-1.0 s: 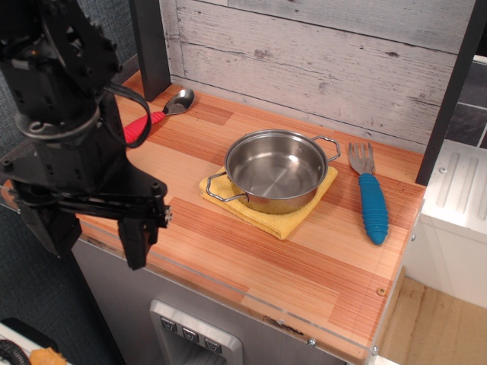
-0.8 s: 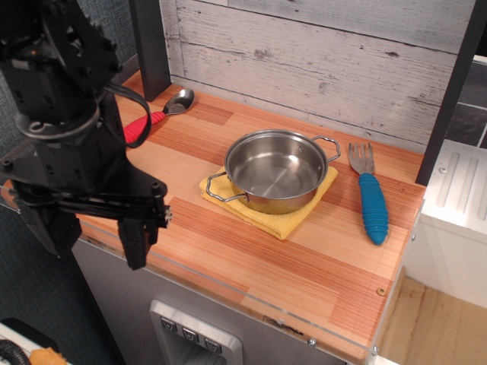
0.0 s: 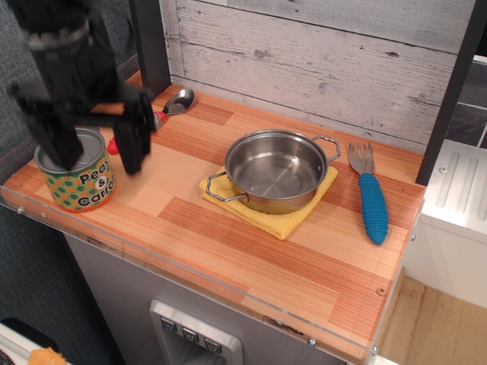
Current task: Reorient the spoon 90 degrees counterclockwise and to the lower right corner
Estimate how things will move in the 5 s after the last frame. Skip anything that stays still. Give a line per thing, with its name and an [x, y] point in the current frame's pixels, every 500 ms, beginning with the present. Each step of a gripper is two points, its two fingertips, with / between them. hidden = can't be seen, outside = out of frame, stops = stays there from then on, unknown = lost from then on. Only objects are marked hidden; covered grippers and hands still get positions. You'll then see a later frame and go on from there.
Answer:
red-handled spoon: [151, 121] [151, 121] [151, 121] [151, 121] [151, 121] [151, 121] [150, 119] [147, 114] [149, 94] [152, 92] [170, 123]
black robot gripper: [68, 167]/[133, 173] [82, 129]/[137, 132] [95, 96]/[142, 98] [112, 99]/[155, 106] [118, 114]/[159, 125] [117, 130]/[156, 141] [117, 132]/[153, 142] [120, 128]/[145, 136] [123, 111]/[149, 118] [126, 112]/[159, 117] [150, 145]/[189, 144]

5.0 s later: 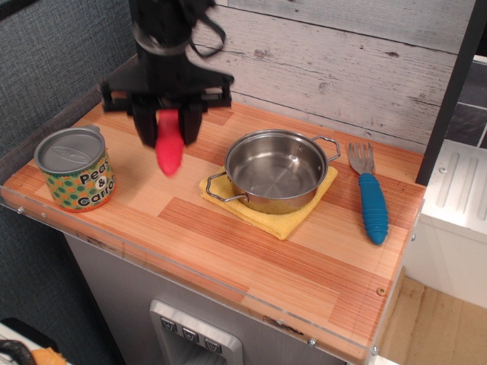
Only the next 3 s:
red-handled spoon: [170, 123] [193, 171] [217, 211] [245, 237] [272, 264] [265, 264] [264, 265]
black robot gripper: [150, 145]/[189, 144] [192, 199]/[219, 185] [228, 242]/[248, 218] [257, 268]/[274, 242] [286, 294]/[301, 265] [273, 300]/[299, 260] [255, 276]/[292, 233]

